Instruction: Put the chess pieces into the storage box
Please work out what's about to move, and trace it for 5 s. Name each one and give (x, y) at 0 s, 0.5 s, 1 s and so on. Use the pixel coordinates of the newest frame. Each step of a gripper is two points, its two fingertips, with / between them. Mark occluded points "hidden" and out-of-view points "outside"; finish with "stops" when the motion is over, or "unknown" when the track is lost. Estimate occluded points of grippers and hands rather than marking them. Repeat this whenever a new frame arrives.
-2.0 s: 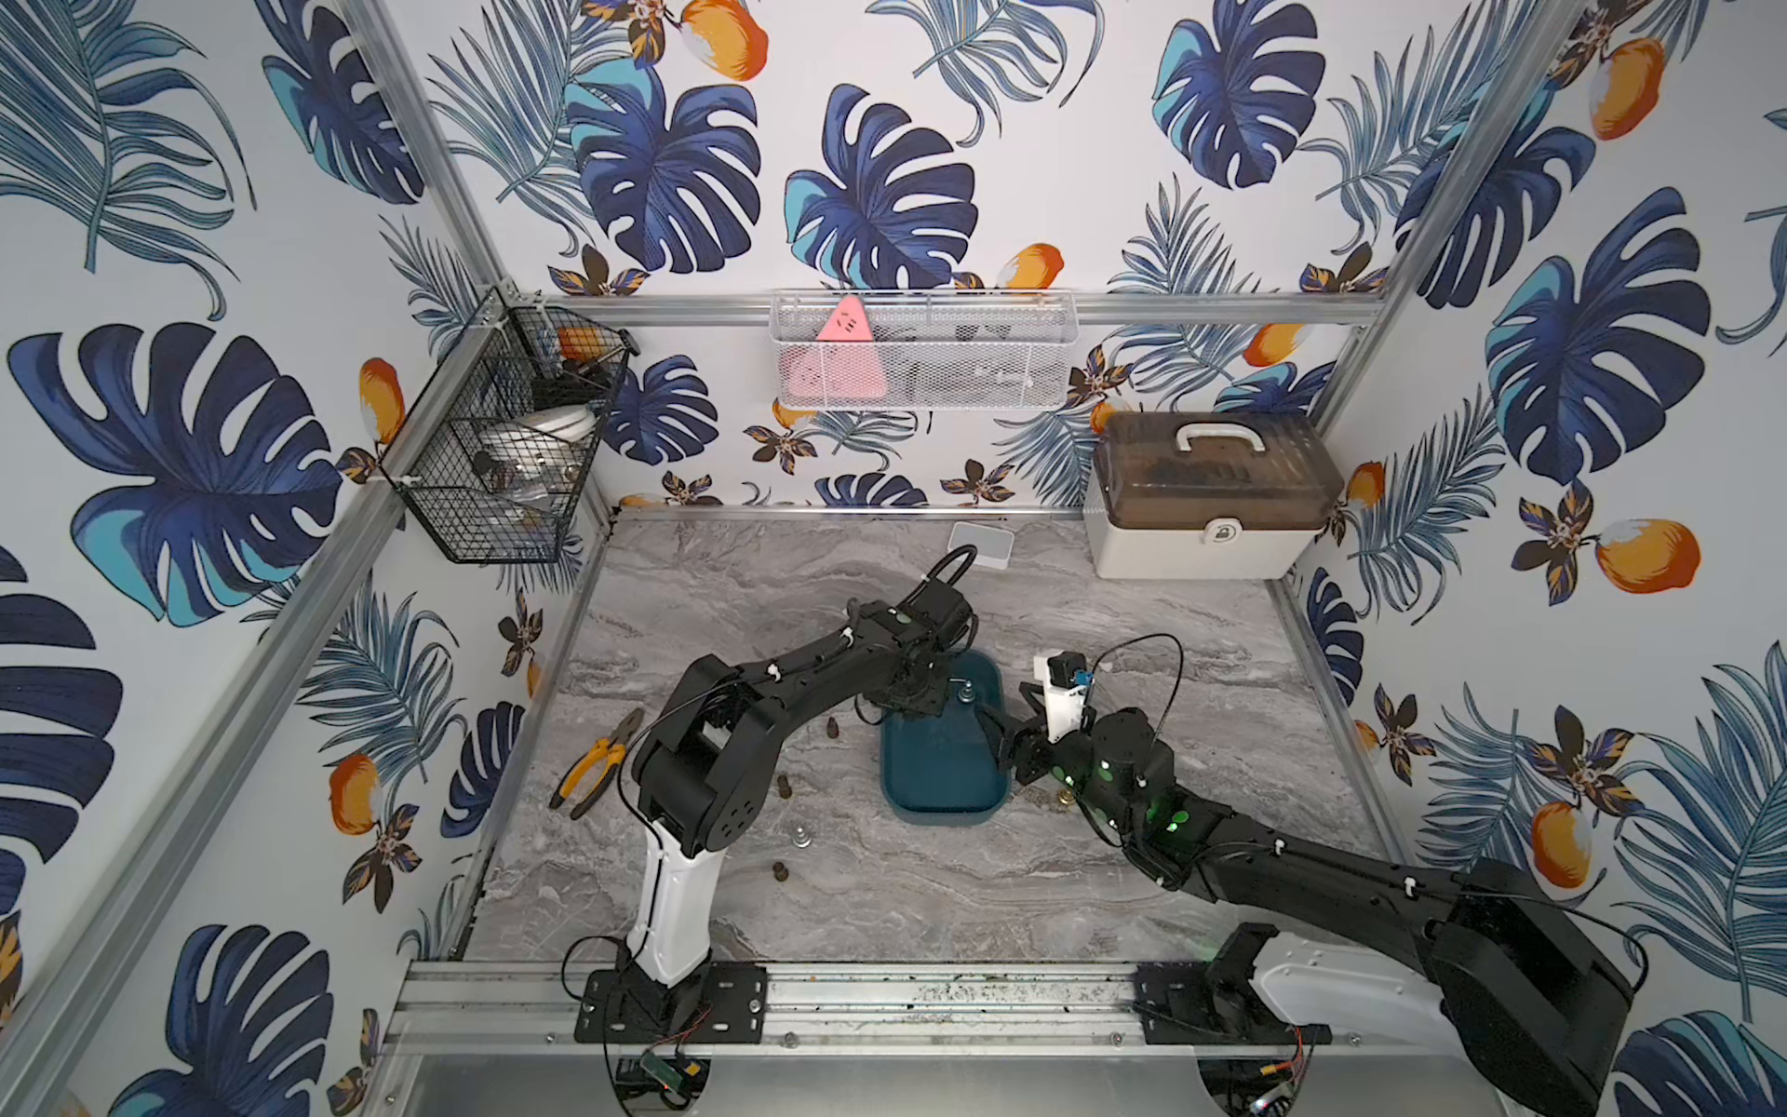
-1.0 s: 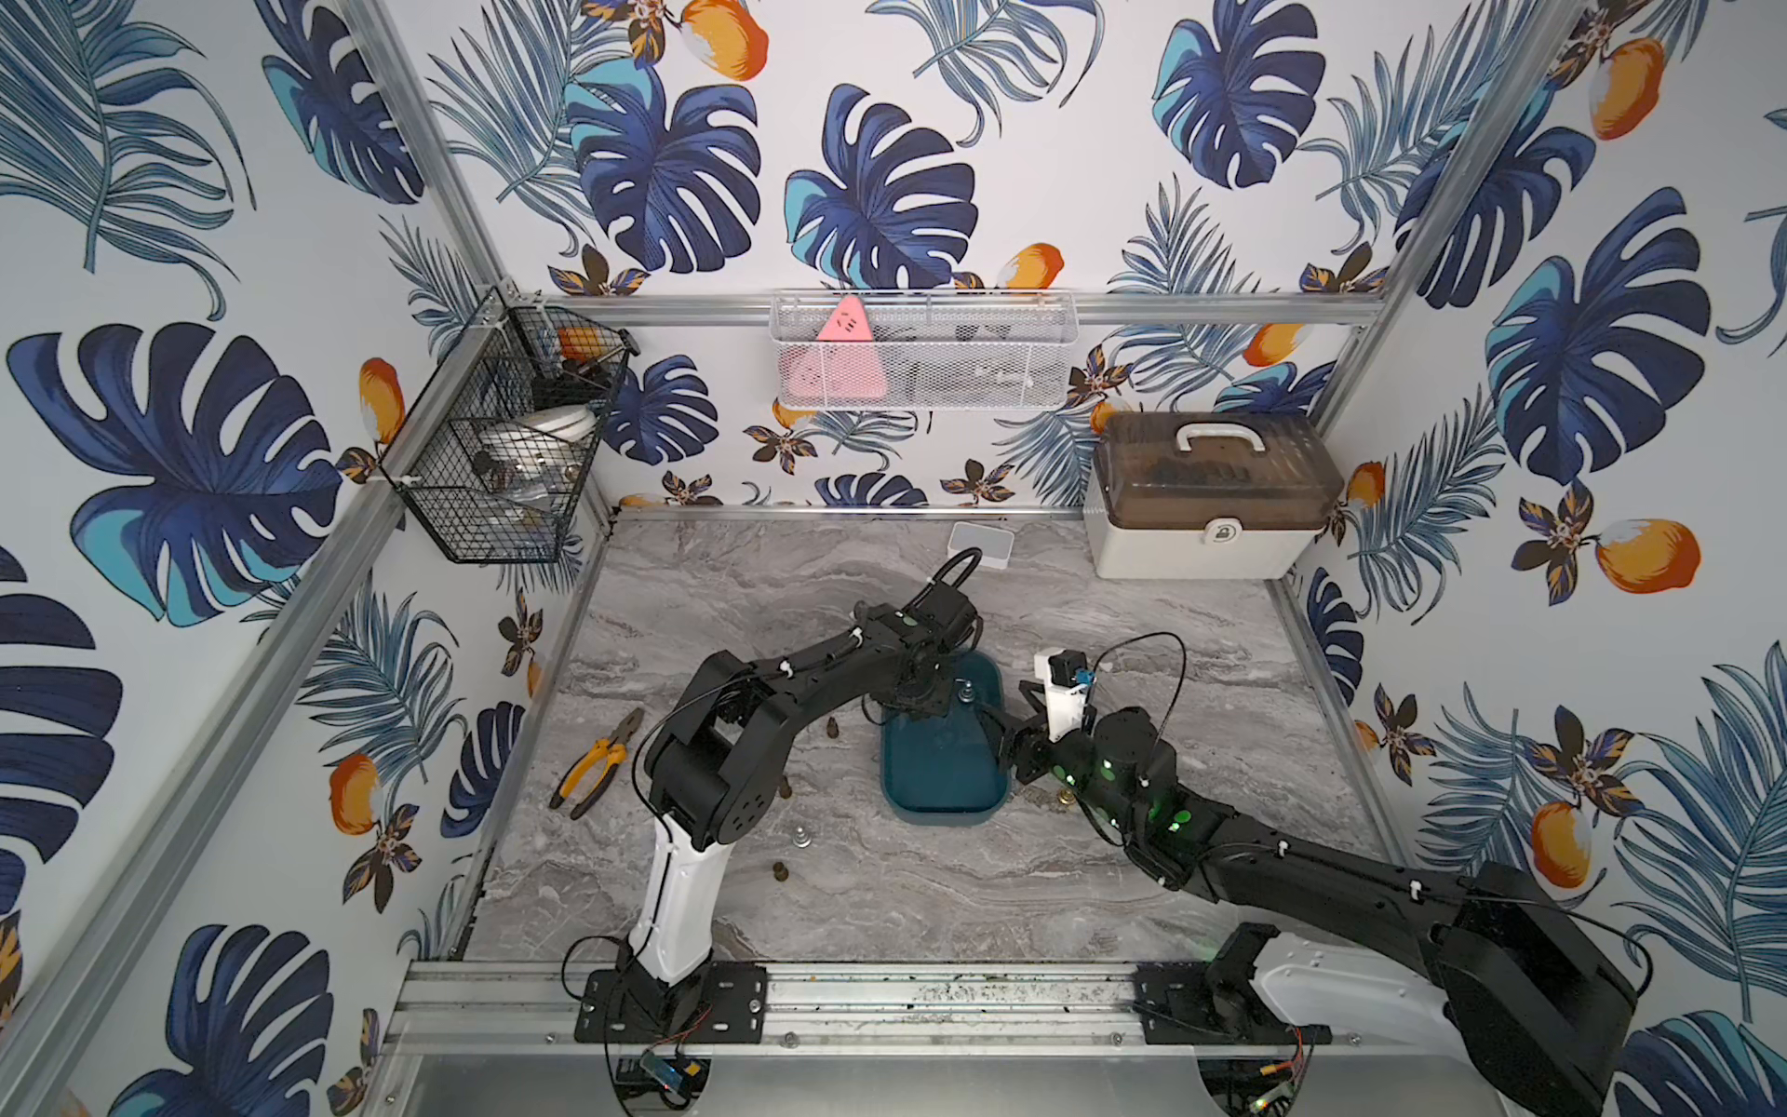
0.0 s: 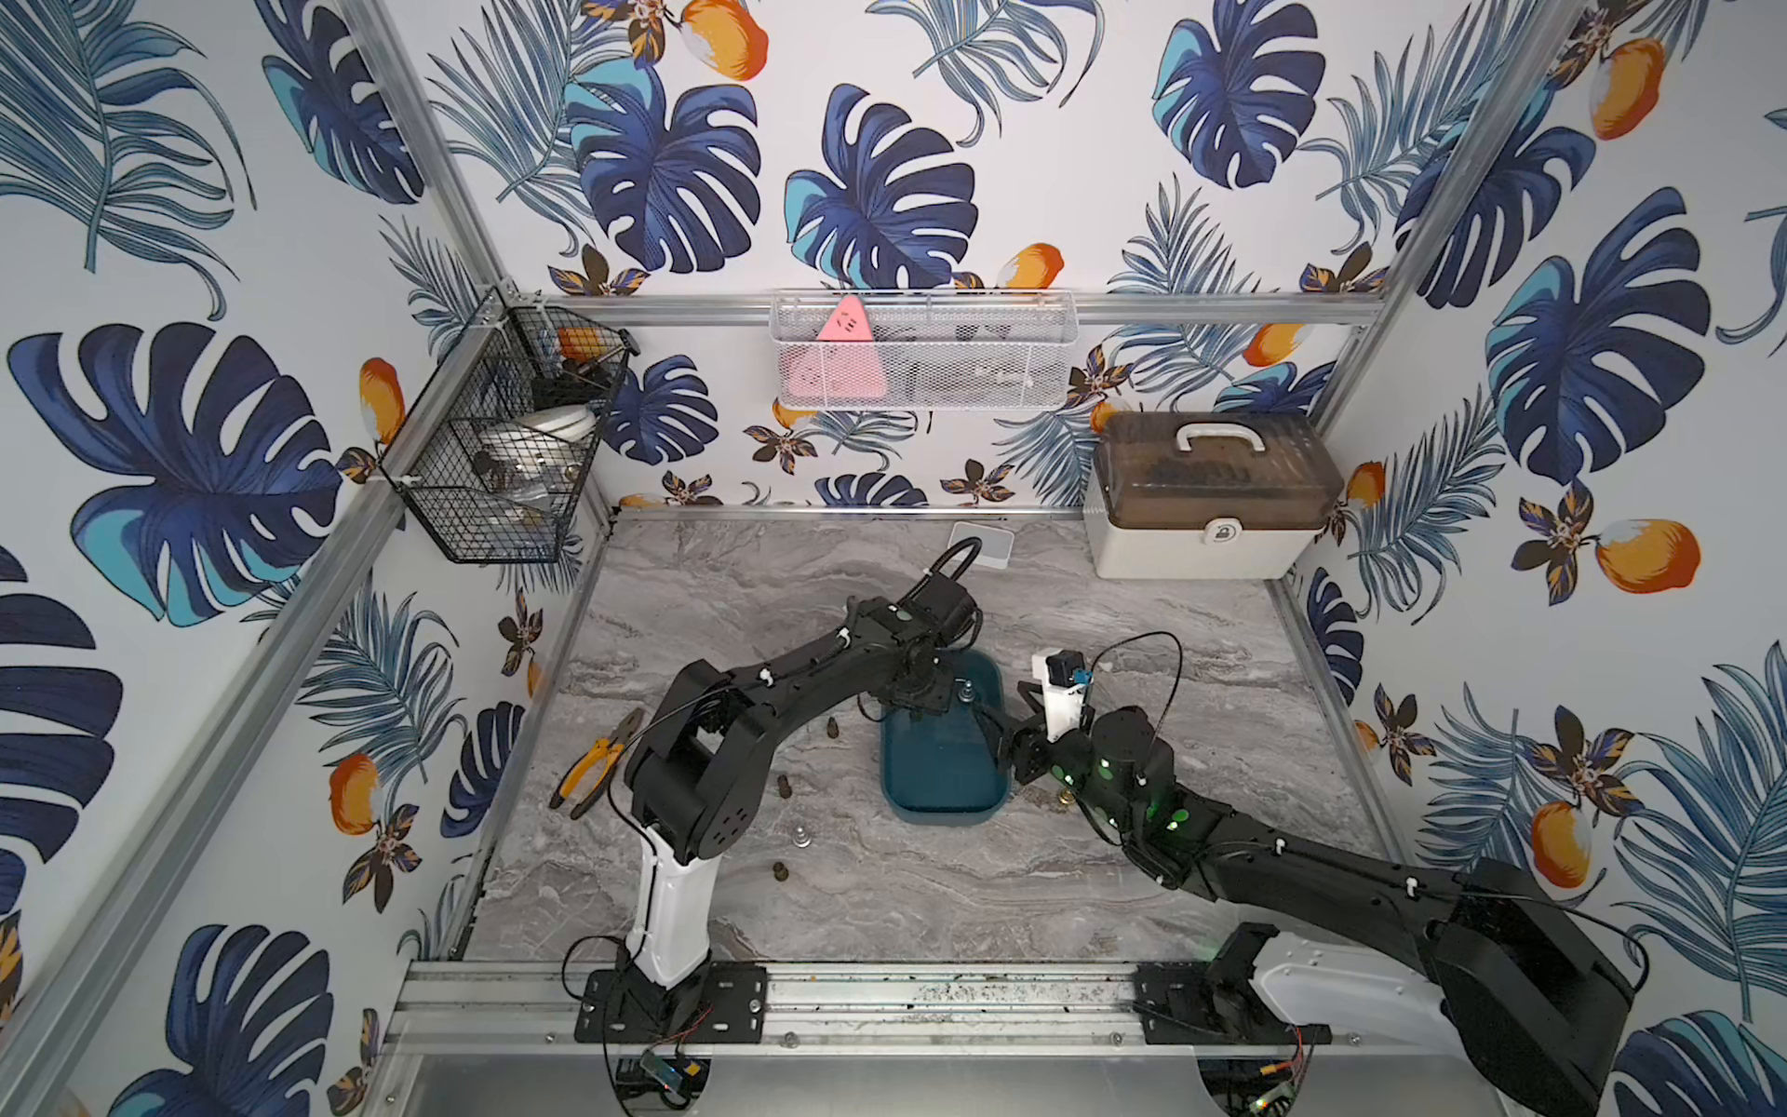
robot's left gripper: (907, 694)/(934, 700) (839, 664)/(870, 664) (811, 708)/(840, 707) (821, 716)/(843, 715) (826, 719)/(842, 719) (827, 721)/(842, 721) (827, 723)/(841, 724) stops
robot's right gripper: (974, 707)/(1018, 687) (958, 712)/(998, 688) (932, 732)/(967, 703) stops

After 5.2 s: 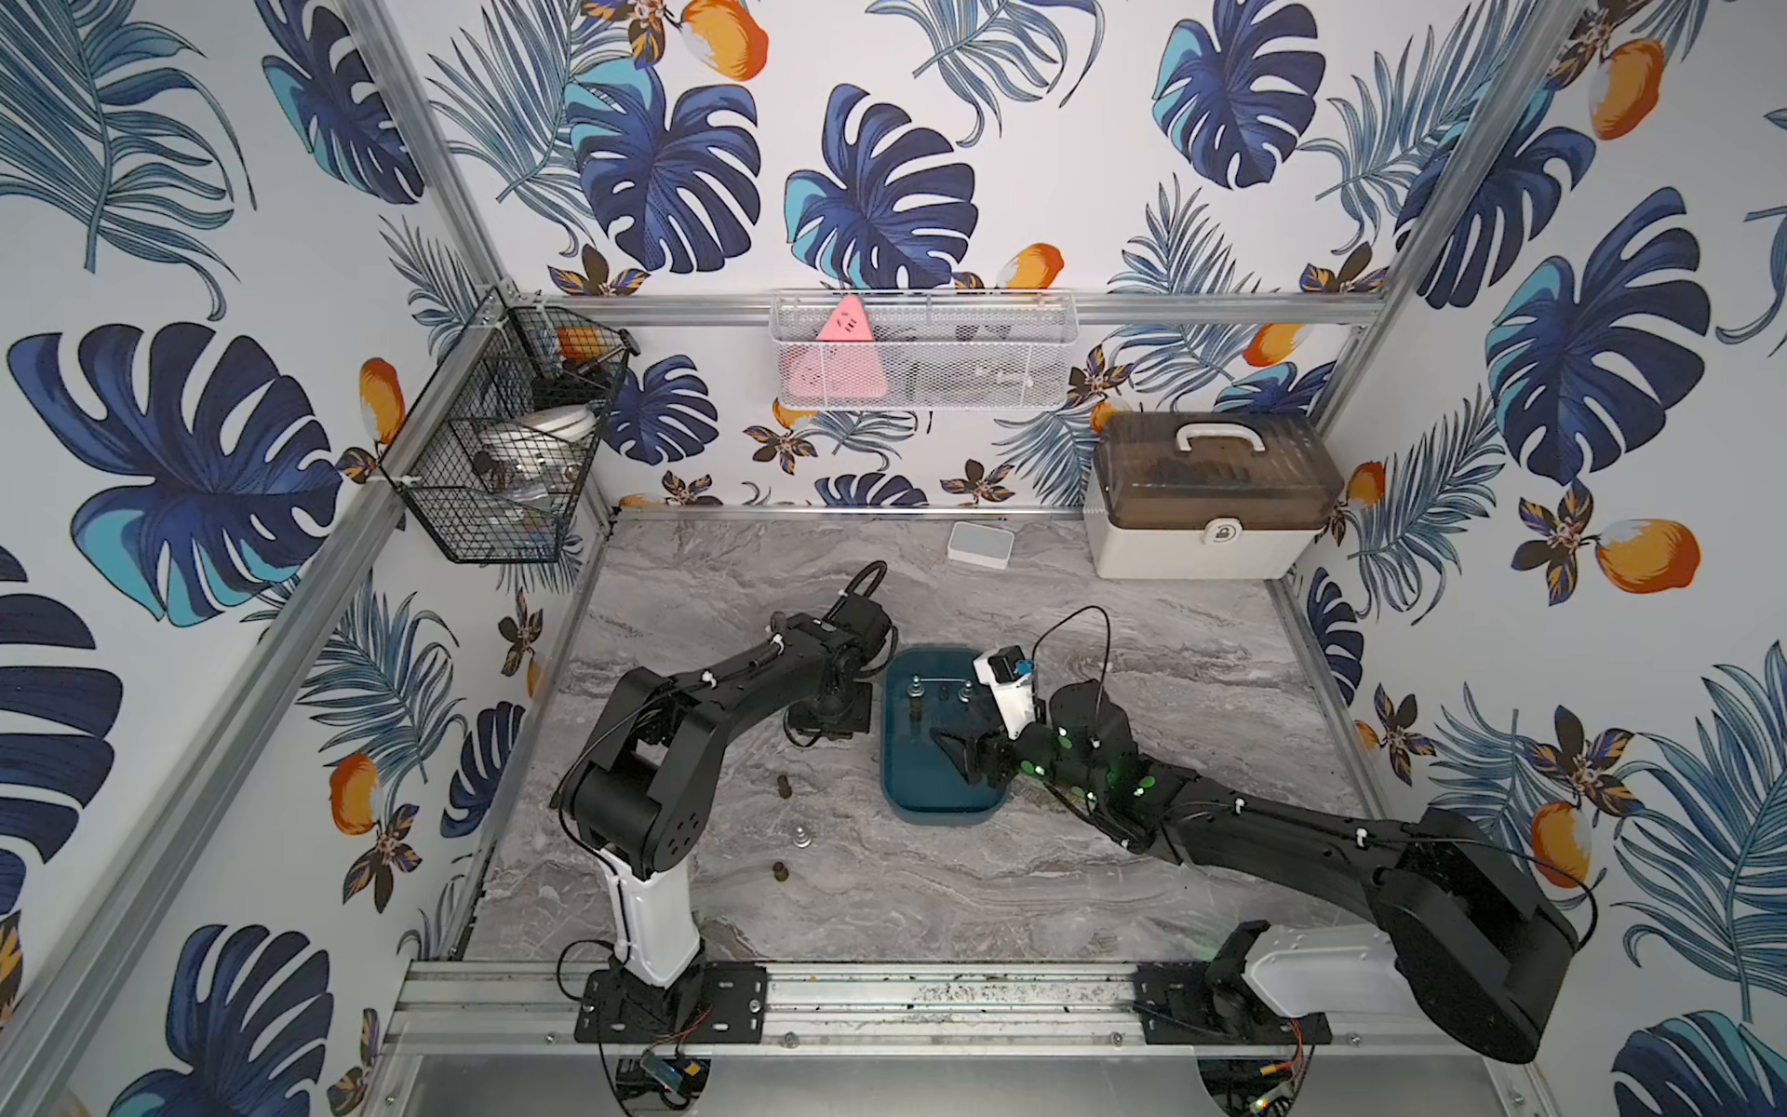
robot's left gripper: (829, 729)/(839, 730) (886, 682)/(898, 685) (938, 701)/(949, 705) (938, 713)/(948, 717) (935, 711)/(944, 715) (933, 714)/(943, 717) (933, 712)/(944, 716) (929, 710)/(947, 716) (930, 694)/(955, 702) (864, 686)/(900, 690) (755, 754)/(793, 749)
robot's right gripper: (931, 733)/(968, 704) (962, 718)/(1006, 697) (991, 698)/(1040, 687) (1007, 696)/(1057, 687) (1005, 695)/(1055, 686) (1003, 696)/(1053, 686) (1002, 695)/(1052, 685) (999, 696)/(1049, 685) (999, 696)/(1049, 685) (986, 702)/(1034, 685) (927, 758)/(959, 725)

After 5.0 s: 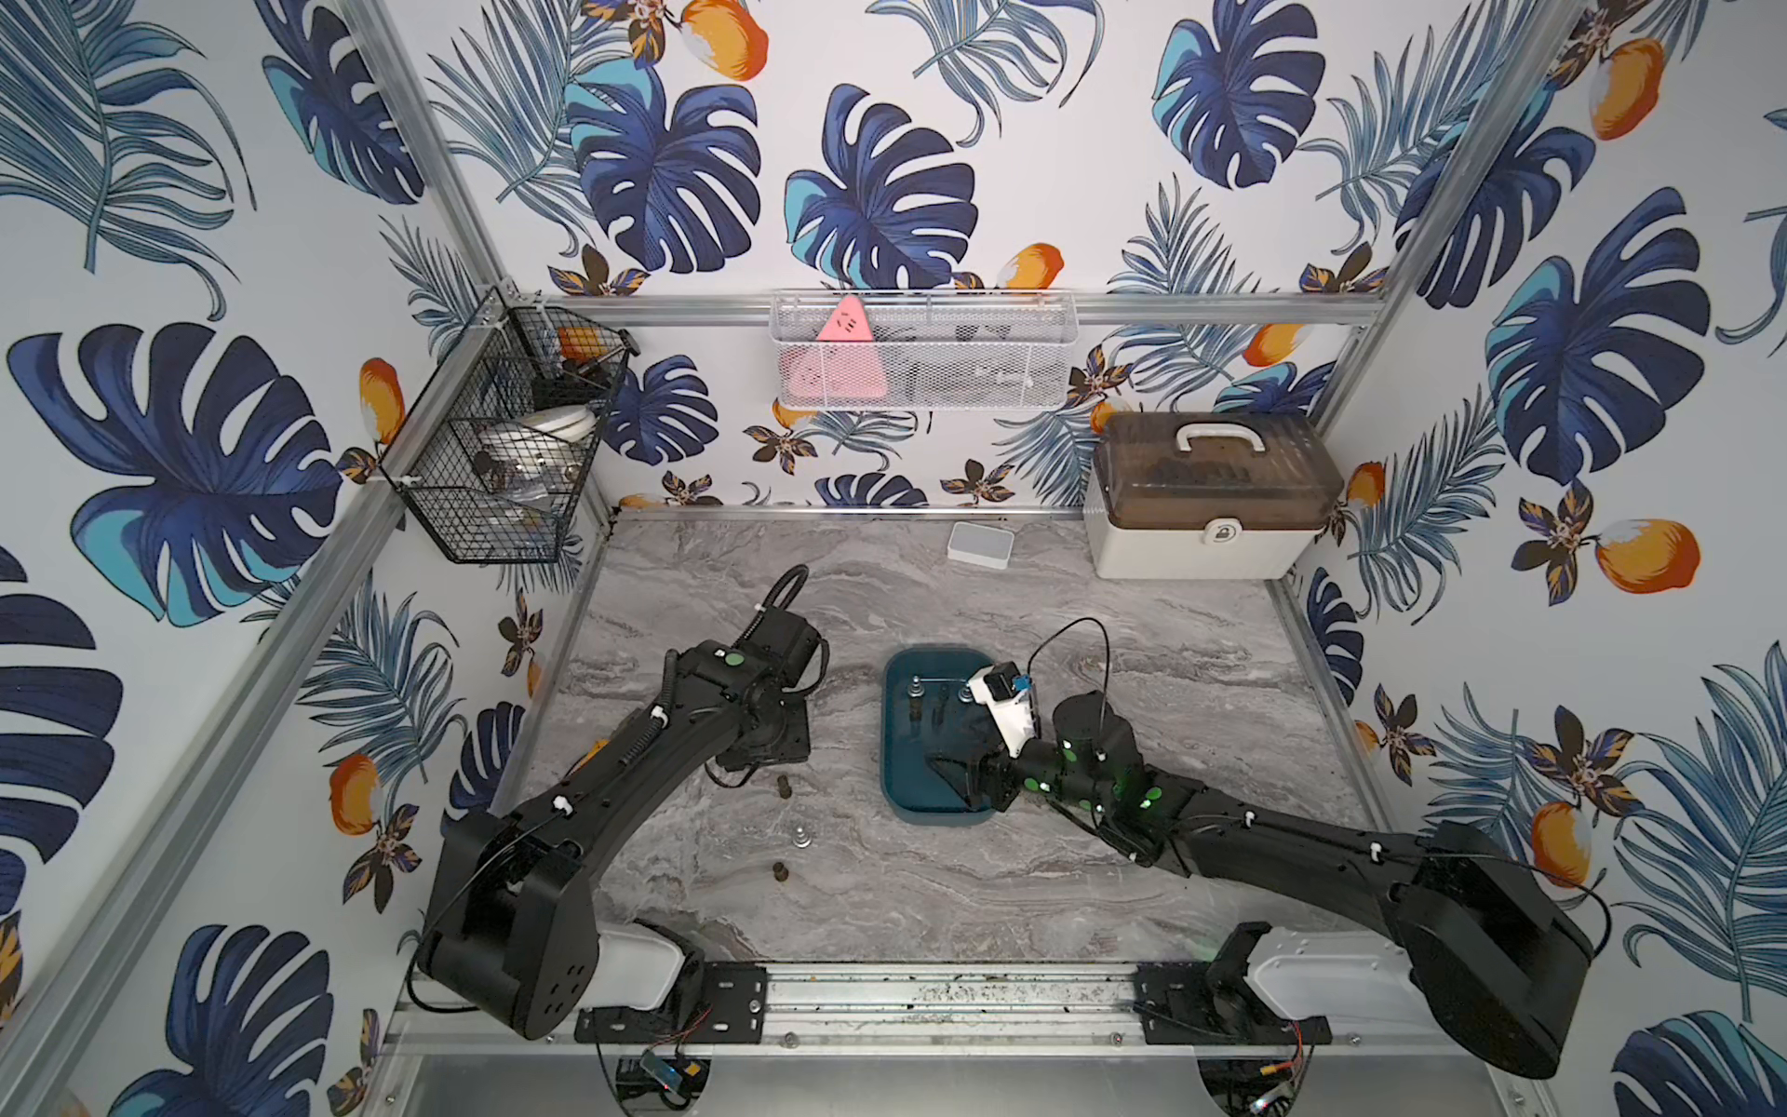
robot's left gripper: (755, 754)/(793, 749) (759, 776)/(790, 771) (768, 778)/(793, 775) (775, 782)/(789, 780) (778, 780)/(788, 779) (840, 709)/(851, 709) (969, 686)/(979, 688) (967, 703)/(976, 706) stops
robot's right gripper: (927, 758)/(959, 725) (915, 779)/(946, 738) (915, 777)/(947, 736) (914, 775)/(947, 734) (915, 770)/(950, 730) (965, 730)/(1011, 705) (1044, 694)/(1092, 697) stops

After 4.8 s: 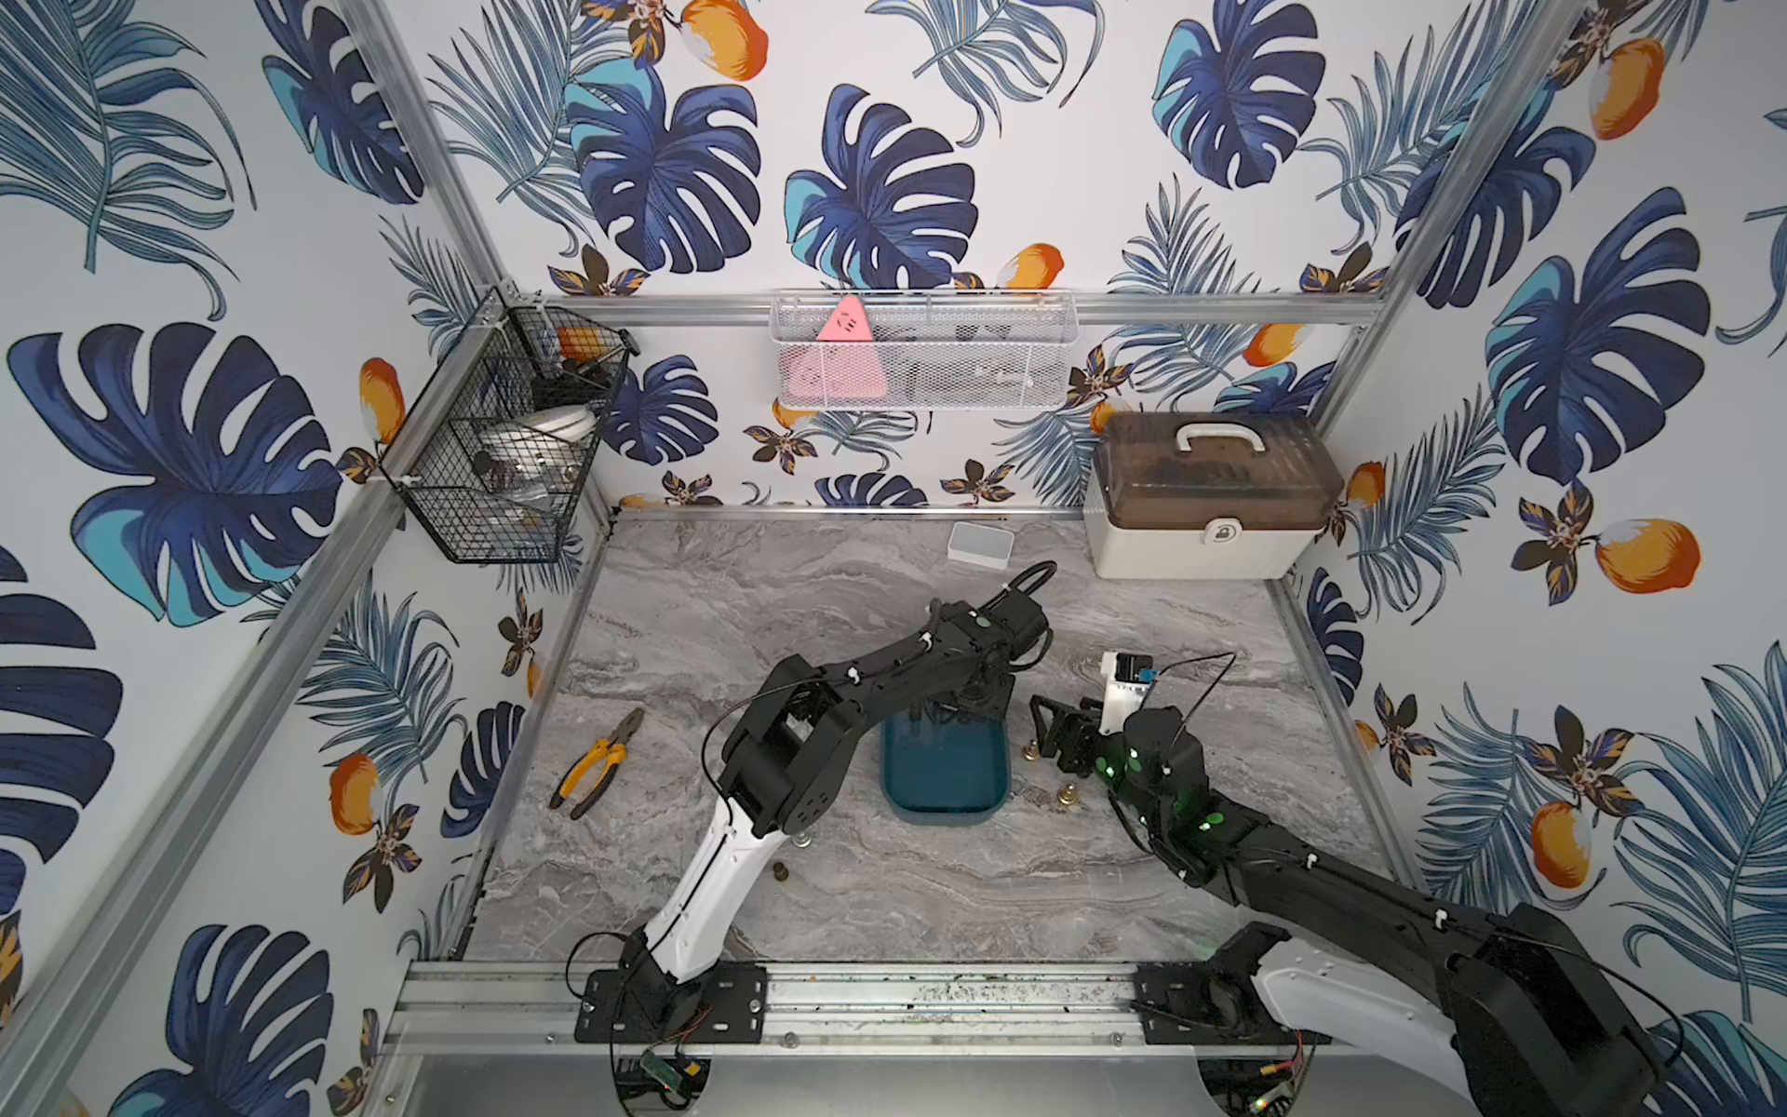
robot's left gripper: (963, 704)/(972, 707) (955, 705)/(976, 711) (952, 676)/(985, 683) (807, 719)/(843, 718) (766, 797)/(802, 793) (775, 825)/(807, 823) (786, 835)/(811, 834) (791, 837)/(809, 836) (793, 834)/(809, 834) (794, 830)/(805, 830) (854, 734)/(864, 734)
robot's right gripper: (1034, 700)/(1081, 702) (1033, 698)/(1080, 701) (1031, 696)/(1079, 699) (937, 735)/(970, 708) (910, 813)/(936, 767) (915, 802)/(945, 755) (914, 798)/(946, 752) (914, 799)/(945, 753) (913, 800)/(944, 753) (913, 799)/(945, 752) (958, 752)/(1005, 720)

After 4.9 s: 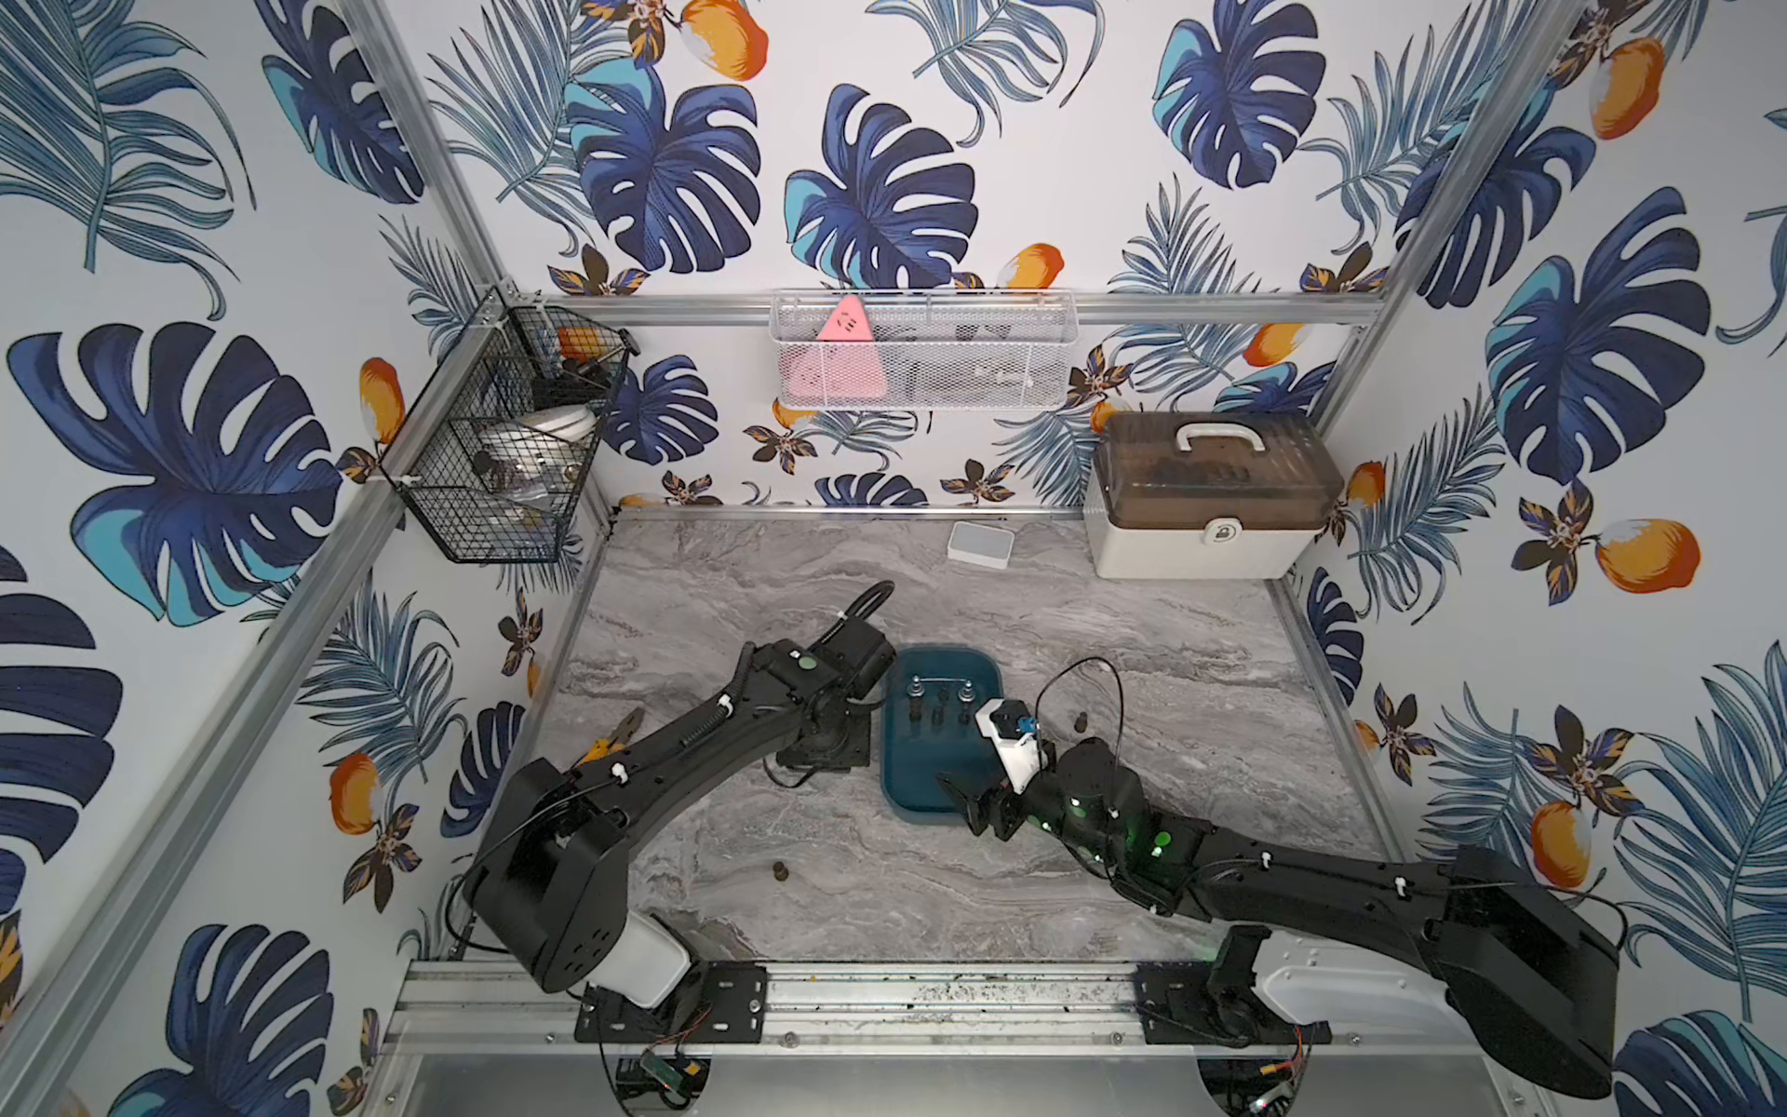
robot's left gripper: (829, 759)/(839, 759) (921, 716)/(930, 718) (916, 729)/(925, 731) (913, 737)/(921, 740) (911, 738)/(920, 740) (909, 734)/(920, 737) (907, 730)/(928, 736) (875, 711)/(907, 718) (760, 821)/(799, 821) (755, 873)/(792, 869) (760, 872)/(793, 866)
robot's right gripper: (938, 774)/(980, 734) (1023, 709)/(1071, 703) (1018, 710)/(1065, 704) (1015, 711)/(1062, 705) (1015, 712)/(1061, 705) (1015, 711)/(1061, 705) (1012, 712)/(1058, 705) (1002, 729)/(1043, 714) (938, 766)/(966, 730) (915, 803)/(940, 752) (917, 801)/(944, 751)

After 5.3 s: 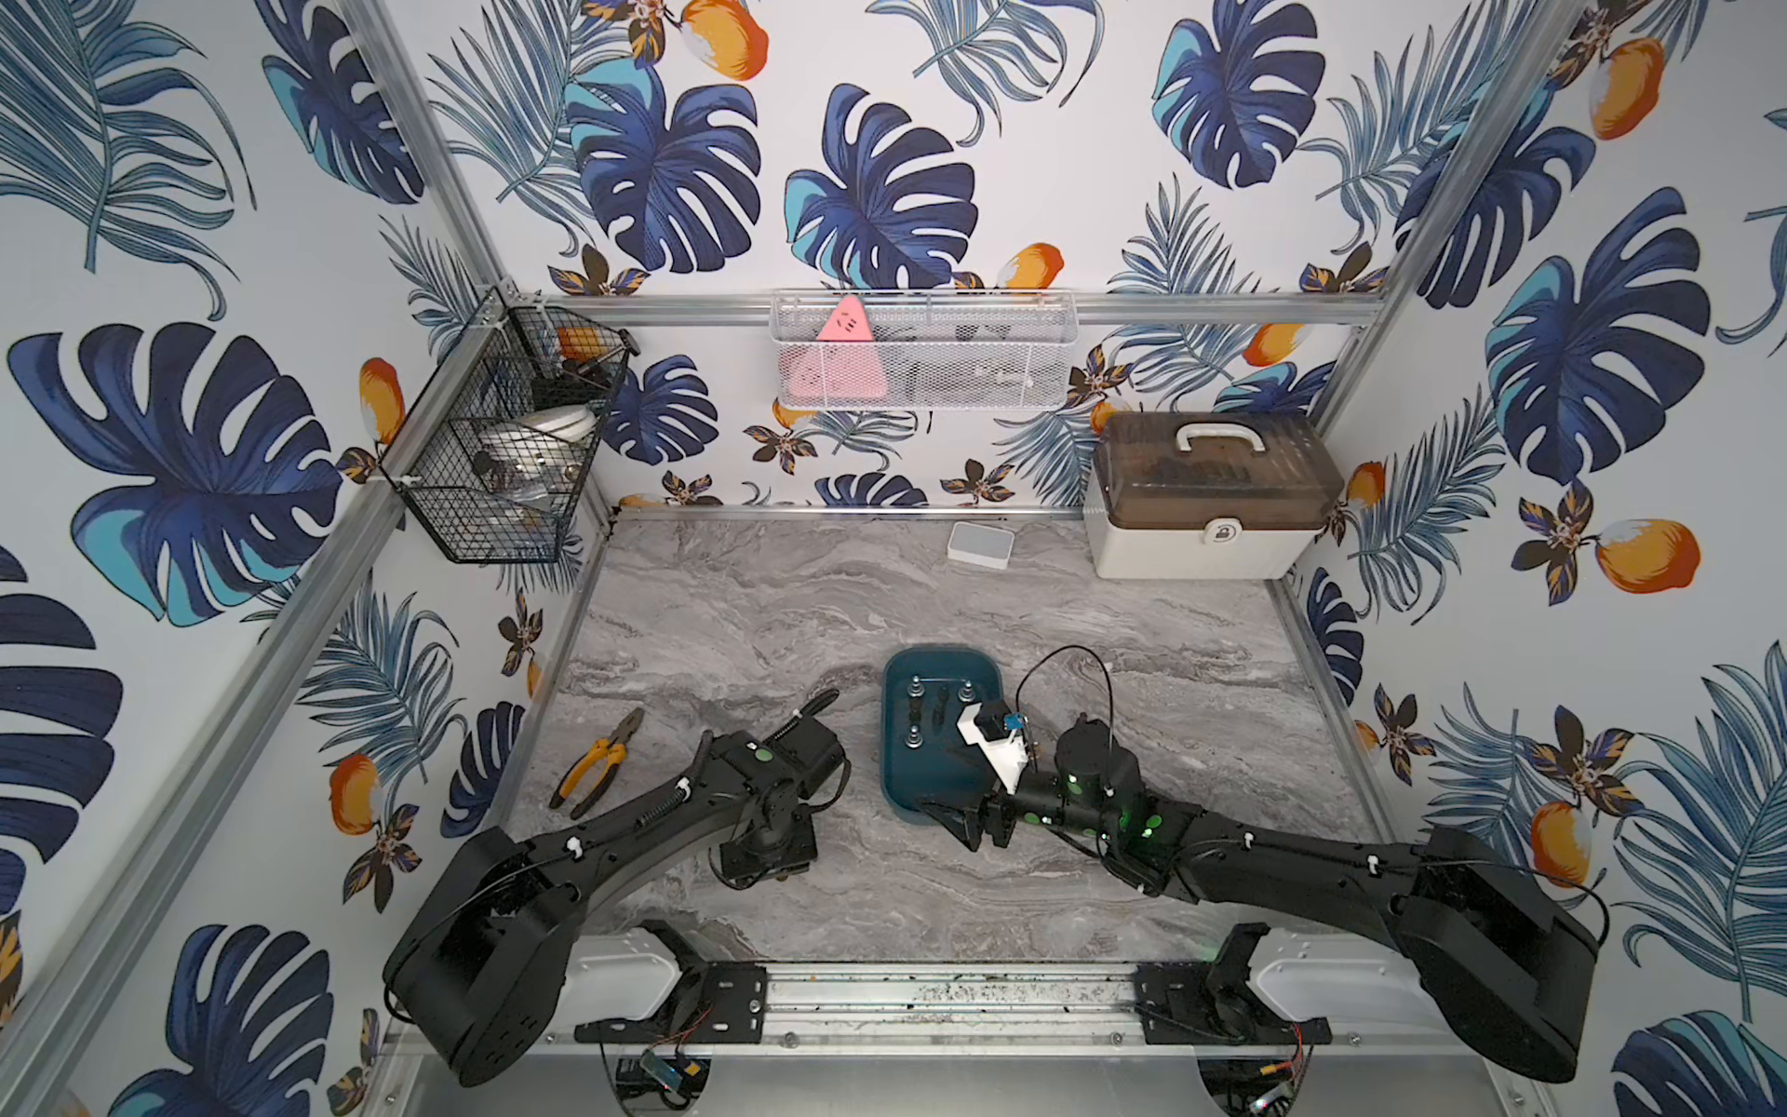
robot's left gripper: (759, 874)/(789, 867) (769, 872)/(791, 866) (775, 869)/(789, 866) (777, 867)/(789, 864) (802, 812)/(814, 810) (904, 722)/(915, 723) (937, 719)/(947, 722) stops
robot's right gripper: (917, 802)/(944, 752) (916, 802)/(944, 753) (915, 802)/(942, 753) (914, 800)/(943, 751) (926, 785)/(959, 740) (982, 723)/(1026, 704) stops

